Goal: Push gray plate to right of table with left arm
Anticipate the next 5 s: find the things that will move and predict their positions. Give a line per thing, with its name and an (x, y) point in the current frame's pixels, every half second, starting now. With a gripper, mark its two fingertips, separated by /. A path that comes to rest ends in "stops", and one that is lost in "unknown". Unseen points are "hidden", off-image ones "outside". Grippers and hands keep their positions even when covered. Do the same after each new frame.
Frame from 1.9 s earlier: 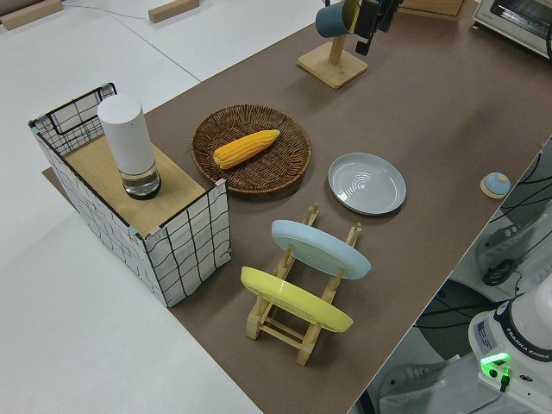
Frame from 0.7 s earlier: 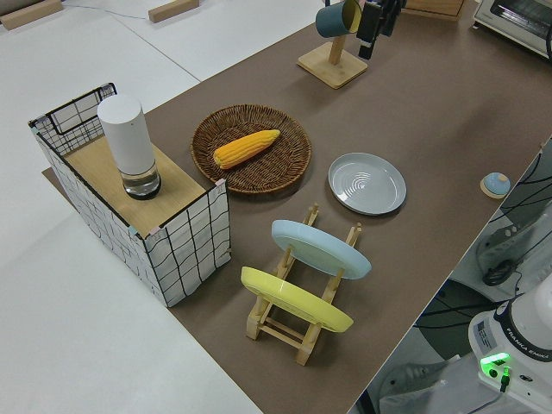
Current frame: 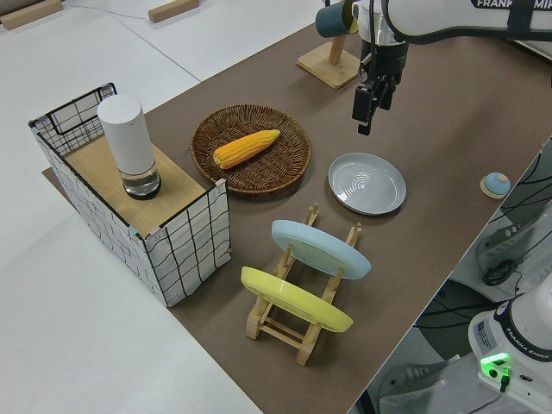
gray plate: (367, 184) (367, 184) (367, 184) (367, 184) (367, 184) (367, 183) (367, 183) (367, 182) (367, 181) (377, 173) (397, 158)
black robot gripper: (363, 134)/(385, 109) (364, 160)/(385, 135) (365, 185)/(385, 160) (366, 208)/(385, 184) (361, 217)/(380, 193) (356, 218)/(375, 194) (354, 215)/(372, 193) (351, 213)/(368, 192) (351, 211)/(367, 191) (361, 200)/(376, 182) (384, 184)/(398, 168)

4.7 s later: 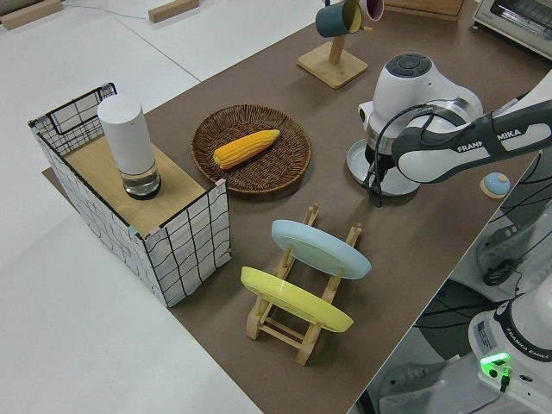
gray plate: (385, 166) (408, 151) (431, 136) (442, 126) (453, 117) (463, 108) (463, 104) stops
black robot gripper: (368, 192)/(383, 175) (397, 177)/(411, 161) (426, 162)/(439, 147) (440, 152)/(452, 137) (451, 142)/(462, 128) (462, 133)/(473, 119) (460, 139)/(474, 120) (440, 131)/(456, 109) (408, 113)/(427, 90) (376, 95)/(398, 70) (364, 74)/(389, 51)

